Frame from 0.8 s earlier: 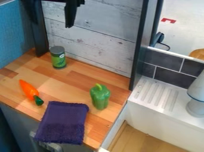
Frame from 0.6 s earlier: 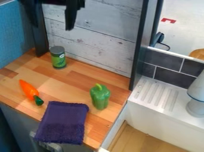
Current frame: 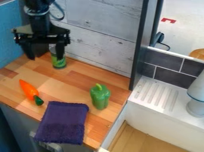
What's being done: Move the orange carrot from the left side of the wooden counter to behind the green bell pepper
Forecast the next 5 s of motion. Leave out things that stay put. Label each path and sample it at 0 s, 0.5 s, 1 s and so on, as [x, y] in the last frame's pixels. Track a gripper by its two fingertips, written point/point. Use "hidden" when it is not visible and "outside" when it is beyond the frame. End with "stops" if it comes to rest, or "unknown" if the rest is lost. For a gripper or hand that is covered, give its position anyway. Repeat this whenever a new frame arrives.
orange toy carrot: [31, 92] [31, 92] [31, 92] [31, 92] [28, 93] [25, 95] [33, 84] [60, 69] [87, 64] [94, 69] [95, 76]
black robot gripper: [33, 60]/[60, 60] [22, 71]/[47, 68] [21, 78]/[44, 73] [22, 86]/[44, 80] [19, 92]/[38, 88] [16, 98]/[32, 95] [24, 89]/[39, 85] [52, 74]/[67, 69] [80, 68]/[92, 64] [87, 72]/[98, 68] [90, 80]/[99, 74]

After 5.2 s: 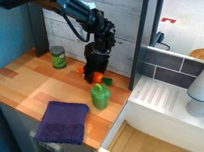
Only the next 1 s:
black robot gripper: [90, 83]/[100, 75] [86, 81]/[99, 74] [80, 62]/[95, 53]

